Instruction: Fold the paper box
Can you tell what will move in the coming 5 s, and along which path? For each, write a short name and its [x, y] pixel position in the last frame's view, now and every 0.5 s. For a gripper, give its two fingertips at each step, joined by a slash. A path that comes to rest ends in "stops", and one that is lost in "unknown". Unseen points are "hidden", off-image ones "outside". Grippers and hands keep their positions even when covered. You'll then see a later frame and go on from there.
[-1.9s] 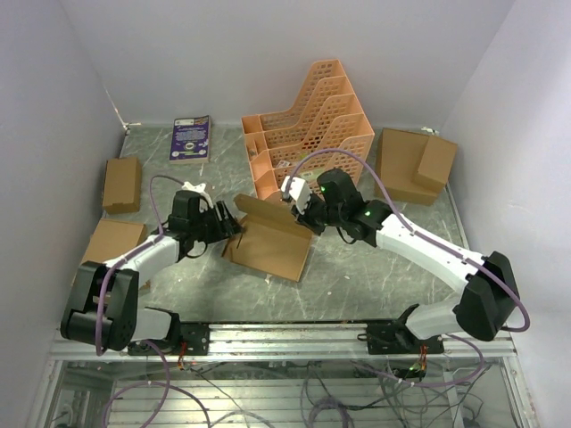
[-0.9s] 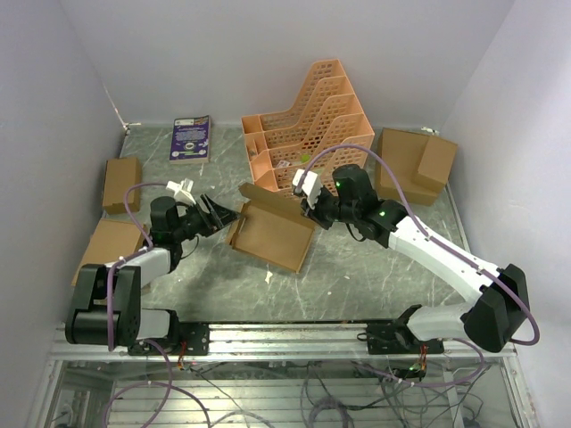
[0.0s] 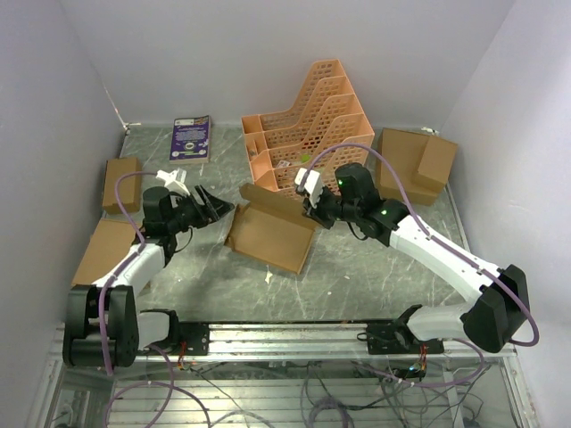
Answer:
brown paper box: [271, 229] [272, 229] [272, 229] [277, 233] [281, 244] [280, 245] [284, 217] [285, 208] [283, 212] stops
robot's left gripper: [219, 211]/[232, 206] [227, 215]/[236, 208] [231, 211]/[238, 206] [223, 213]/[233, 207] [223, 229]/[233, 219] [231, 239]/[239, 228] [230, 220]/[236, 213] [205, 209]/[219, 208] [207, 222]/[222, 219] [222, 225]/[238, 225] [220, 217]/[238, 221]
robot's right gripper: [303, 213]/[303, 212] [304, 212]/[304, 211] [304, 213]/[304, 211] [307, 217]/[307, 216] [307, 225]/[307, 224] [306, 227]/[306, 226] [315, 199]/[316, 198] [315, 196]/[315, 195] [310, 217]/[310, 216] [304, 216]/[304, 214] [304, 219]/[305, 218]

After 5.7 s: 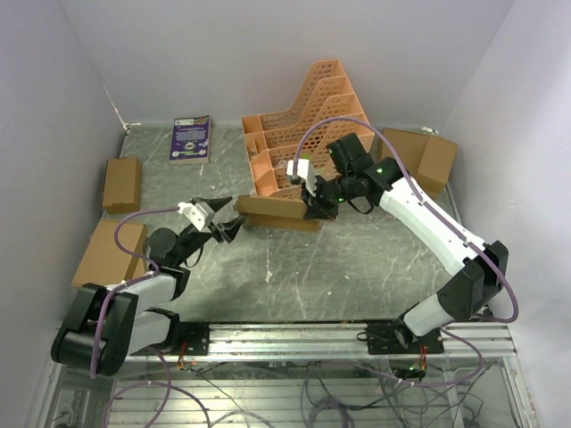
robot's left gripper: [233, 198]/[247, 214] [249, 209]/[249, 209] [252, 211]/[252, 211] [252, 210]/[252, 210] [224, 197]/[235, 206] [216, 192]/[225, 196] [224, 191]/[231, 193] [236, 200]/[242, 202] [241, 208]/[248, 211] [245, 209]/[253, 213] [250, 212]/[258, 216]
robot's right gripper: [304, 218]/[304, 217] [307, 212]/[308, 211] [308, 212]/[309, 198] [307, 203]/[307, 202] [305, 198]/[304, 197] [306, 201]/[306, 200] stops

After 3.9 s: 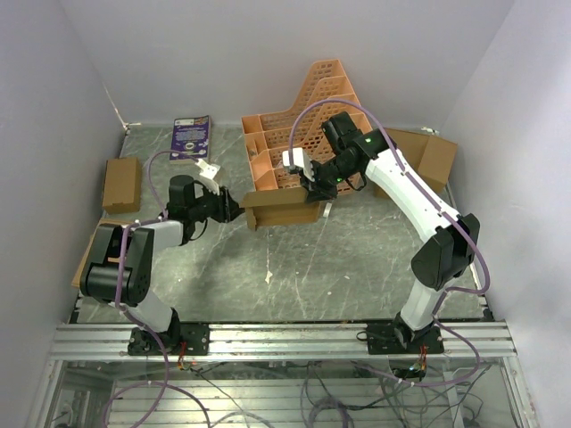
robot's left gripper: [240, 207]/[246, 210] [244, 207]/[252, 211] [250, 213]/[258, 218] [252, 216]/[260, 220] [255, 211]/[265, 217] [229, 205]/[238, 208] [226, 210]/[233, 210] [240, 203]/[246, 205] [245, 203]/[251, 206] [247, 204]/[253, 208] [252, 206]/[259, 211]

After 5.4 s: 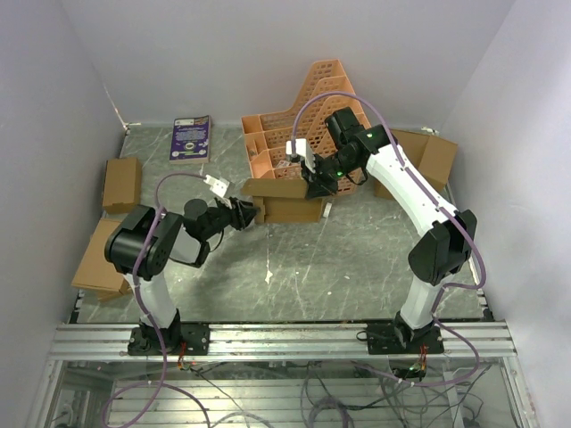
brown paper box: [285, 201] [285, 200] [285, 200] [284, 199] [285, 197] [287, 206] [288, 226] [285, 241] stops
robot's left gripper: [255, 205]/[261, 210] [253, 202]/[261, 206] [251, 200]/[259, 202] [251, 198]/[259, 199] [256, 199]/[256, 199] [259, 210]/[259, 210] [253, 238]/[253, 238] [251, 248]/[252, 248] [251, 249]/[253, 249] [248, 247]/[250, 248] [247, 249]/[247, 249]
robot's right gripper: [306, 199]/[306, 198] [306, 200]/[306, 199] [306, 200]/[306, 199] [306, 199]/[306, 198] [304, 198]/[304, 196] [291, 184]/[293, 180] [297, 220]/[300, 213] [299, 227]/[300, 226] [302, 235]/[302, 234] stops

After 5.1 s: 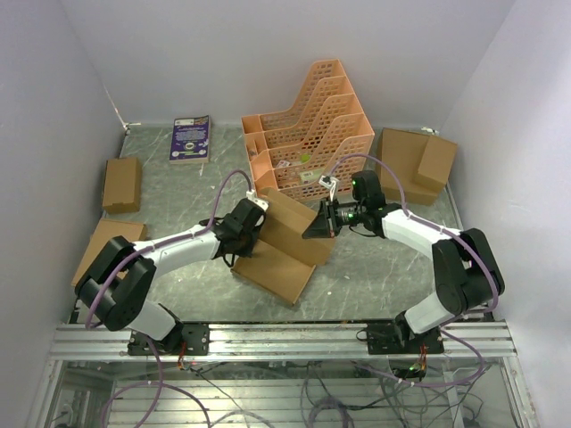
brown paper box: [285, 245] [287, 243] [288, 245] [290, 247] [291, 249] [291, 249] [291, 249] [293, 248] stops
robot's left gripper: [247, 249]/[247, 249] [250, 246]/[250, 246] [252, 248]/[252, 248] [253, 250]/[253, 250] [253, 250]/[253, 250] [253, 249]/[255, 250] [252, 249]/[255, 250] [254, 251]/[254, 251] [256, 250]/[256, 250] [258, 251]/[258, 251] [258, 251]/[260, 253]
robot's right gripper: [302, 235]/[302, 235] [307, 233]/[307, 233] [311, 234]/[312, 233] [313, 239]/[313, 238] [313, 239]/[314, 238] [314, 239]/[314, 238] [314, 238]/[315, 238] [314, 236]/[315, 235] [315, 230]/[315, 229] stops

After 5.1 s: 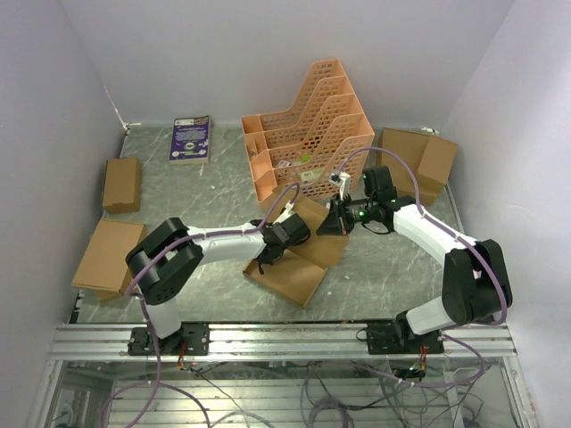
brown paper box: [297, 247] [296, 246] [295, 245] [294, 244] [294, 244] [298, 238] [296, 234] [297, 237] [292, 240] [289, 239] [287, 239]
robot's left gripper: [257, 252]/[260, 253] [254, 254]/[258, 256] [248, 257]/[254, 261] [249, 260]/[249, 260] [247, 258]/[254, 262] [246, 247]/[264, 254] [235, 224]/[256, 225] [238, 216]/[257, 218] [230, 232]/[250, 232] stops
robot's right gripper: [316, 232]/[317, 231] [316, 231]/[316, 230] [316, 228]/[316, 227] [315, 228]/[316, 228] [315, 228]/[316, 228] [315, 221]/[316, 221] [314, 215]/[314, 215] [314, 216]/[314, 215] [304, 219]/[304, 218] [303, 222]/[303, 208] [316, 196]/[319, 179]

